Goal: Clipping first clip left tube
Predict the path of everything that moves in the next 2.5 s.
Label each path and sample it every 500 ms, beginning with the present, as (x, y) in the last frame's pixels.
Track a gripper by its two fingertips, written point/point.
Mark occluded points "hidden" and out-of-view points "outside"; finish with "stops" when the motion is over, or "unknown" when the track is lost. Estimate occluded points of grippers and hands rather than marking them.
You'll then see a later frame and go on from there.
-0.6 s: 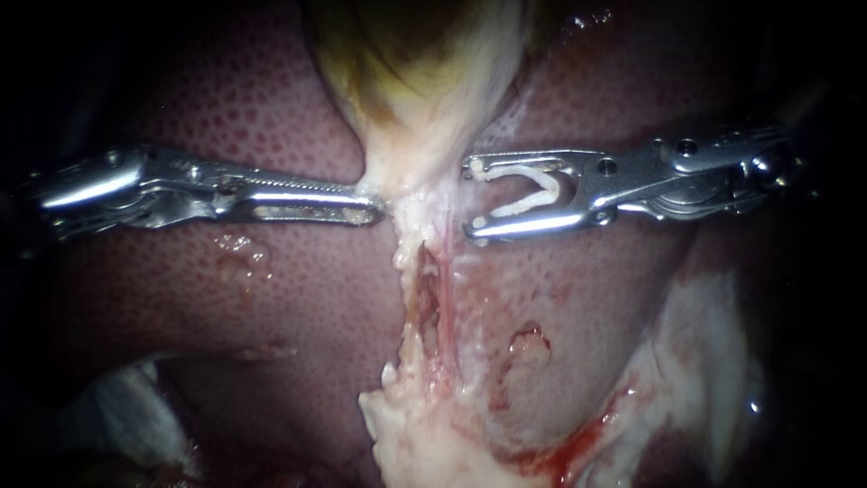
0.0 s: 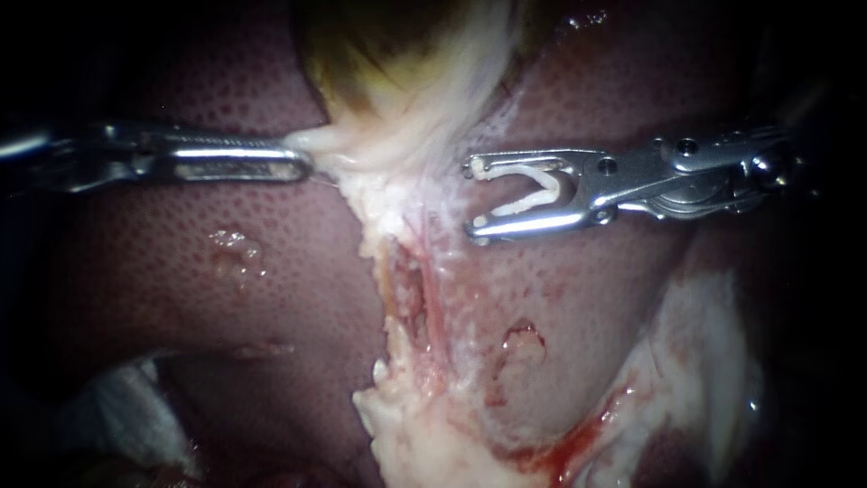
white surgical clip: (520, 192) (502, 208) (448, 269) (410, 317) (386, 335) (377, 338)
left gripper: (314, 159)/(312, 171) (293, 147)/(289, 161) stops
right gripper: (465, 165)/(467, 232) (449, 182)/(452, 249) (402, 245)/(404, 307) (370, 296)/(372, 353) (344, 314)/(348, 369) (333, 319)/(337, 371)

